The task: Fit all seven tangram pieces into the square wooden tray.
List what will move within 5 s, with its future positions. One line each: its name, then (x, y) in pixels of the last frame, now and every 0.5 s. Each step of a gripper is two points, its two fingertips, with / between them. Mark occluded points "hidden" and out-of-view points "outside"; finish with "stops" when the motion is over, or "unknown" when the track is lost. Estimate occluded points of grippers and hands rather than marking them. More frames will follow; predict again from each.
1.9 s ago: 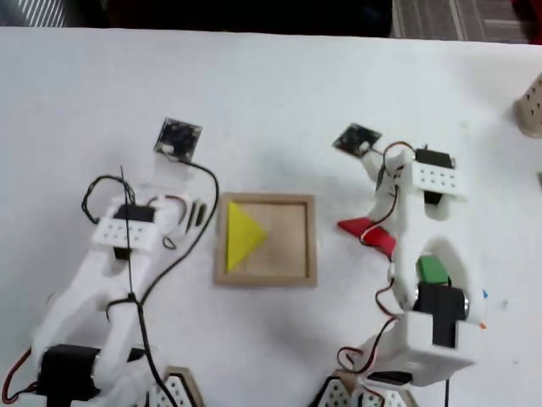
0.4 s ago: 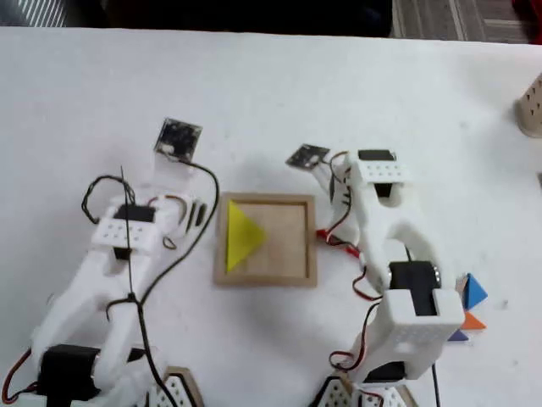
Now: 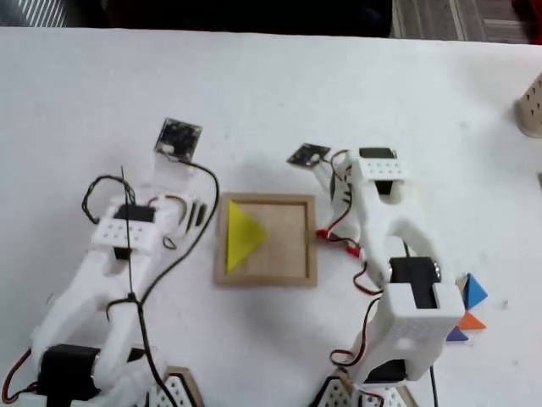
red triangle: (356, 241) (356, 241) (356, 242) (366, 260) (376, 276) (384, 291) (385, 288) (389, 282) (390, 276) (389, 274) (381, 272)
right gripper: (358, 222)/(348, 228) (358, 222)/(348, 228) (356, 237)/(346, 242) (362, 229)/(351, 234) (372, 253)/(362, 259) (382, 276)/(372, 282) (383, 276)/(373, 281) (391, 262)/(379, 267) (404, 260)/(382, 263) (410, 274)/(380, 274) (403, 272)/(371, 276)

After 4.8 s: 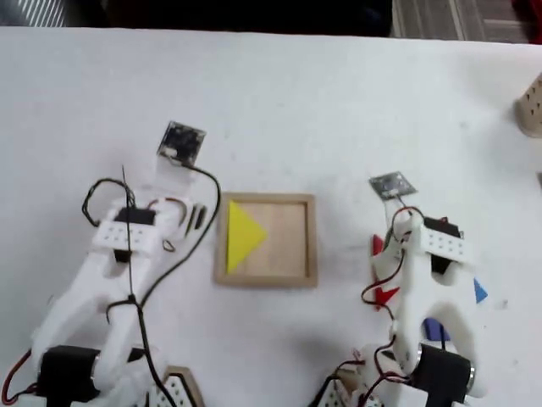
red triangle: (387, 272) (372, 271) (357, 271) (349, 269) (347, 267) (345, 267) (342, 268) (339, 270) (346, 269) (355, 241) (304, 220)
right gripper: (408, 273)/(377, 276) (395, 272)/(362, 276) (383, 270)/(348, 276) (376, 269)/(340, 274) (374, 267)/(337, 270) (368, 266)/(333, 269) (360, 266)/(330, 268) (351, 266)/(326, 268) (351, 258)/(338, 258) (361, 235)/(348, 234) (310, 216)/(297, 215)

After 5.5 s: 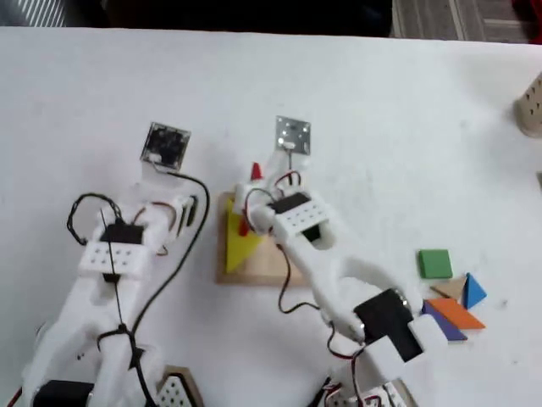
red triangle: (252, 199) (255, 202) (258, 204) (258, 204) (255, 202) hidden hidden (257, 202) (260, 212) stops
left gripper: (161, 221)/(173, 224) (176, 218)/(188, 220) (191, 215)/(203, 215) (229, 200)/(240, 201) (237, 196)/(247, 197) (249, 201)/(259, 203) (251, 203)/(261, 206) (235, 195)/(245, 198) (243, 205)/(253, 208) (236, 208)/(246, 211) (221, 205)/(231, 206)
right gripper: (260, 198)/(246, 195) (310, 205)/(289, 201) (360, 212)/(332, 208) (401, 239)/(373, 234) (407, 244)/(378, 239) stops

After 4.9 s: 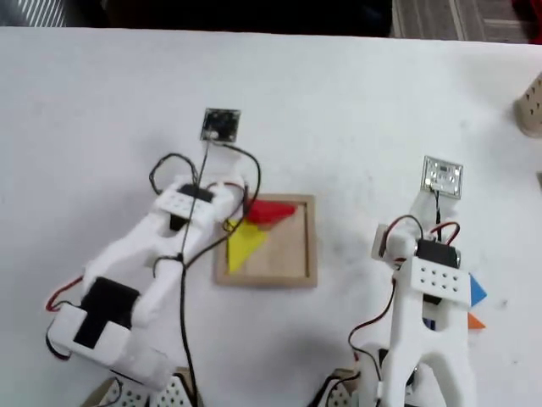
left gripper: (219, 203)/(229, 205) (226, 209)/(236, 211) (231, 224)/(241, 227) (236, 224)/(246, 227) (236, 216)/(246, 219) (245, 222)/(254, 226) (254, 230)/(264, 235) (244, 226)/(254, 231) (227, 224)/(237, 229) (218, 221)/(228, 225) (209, 218)/(219, 221)
right gripper: (407, 247)/(379, 242) (407, 247)/(379, 242) (407, 247)/(379, 242) (407, 247)/(379, 242) (407, 247)/(379, 242) (407, 247)/(379, 242) (407, 247)/(379, 242) (418, 253)/(389, 248) (439, 269)/(412, 268) (452, 284)/(427, 291) (464, 300)/(442, 313)

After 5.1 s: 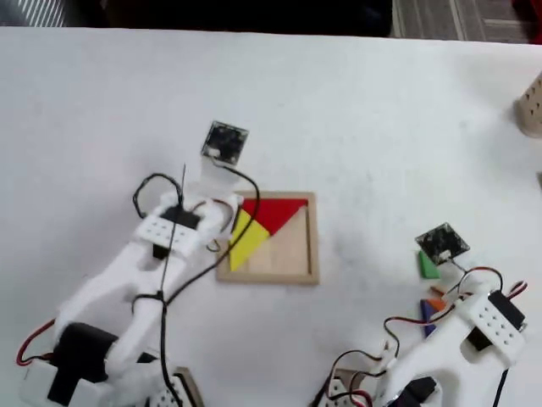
orange parallelogram: (455, 314) (449, 318) (443, 323) (439, 325) (438, 325) (438, 325) hidden (401, 288) (348, 253) (315, 237) (299, 234)
purple triangle: (439, 326) (429, 334) (419, 341) (413, 346) (412, 345) (411, 344) (411, 342) (411, 342) (411, 342) hidden hidden
right gripper: (467, 303)/(445, 318) (460, 308)/(440, 322) (454, 312)/(435, 325) (449, 315)/(432, 327) (449, 314)/(431, 327) (448, 313)/(431, 325) (442, 307)/(425, 316) (410, 284)/(391, 289) (357, 249)/(339, 255) (324, 234)/(305, 239) (308, 234)/(289, 238)

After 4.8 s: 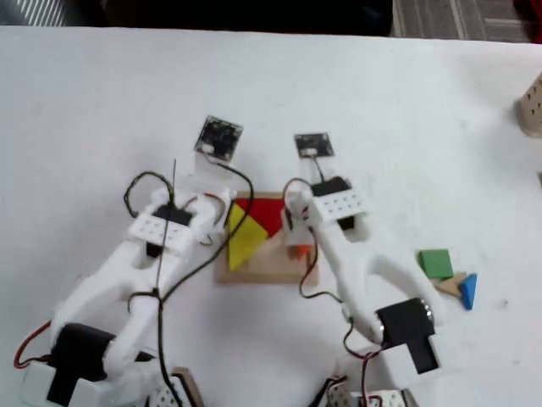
square wooden tray: (268, 237) (268, 237) (278, 239) stops
yellow triangle: (245, 235) (245, 235) (253, 241) (255, 242) (255, 242) (255, 242) (254, 241) (254, 241) (254, 241) (255, 241) hidden
left gripper: (201, 212)/(211, 215) (201, 212)/(211, 215) (201, 212)/(211, 215) (227, 223)/(236, 228) (261, 237)/(268, 244) (289, 246)/(295, 255) (296, 236)/(303, 244) (293, 228)/(300, 236) (291, 226)/(298, 234) (295, 226)/(302, 233) (280, 228)/(289, 235)
right gripper: (312, 234)/(292, 237) (303, 235)/(284, 239) (312, 228)/(289, 231) (346, 230)/(322, 231) (387, 235)/(362, 232) (420, 238)/(394, 233) stops

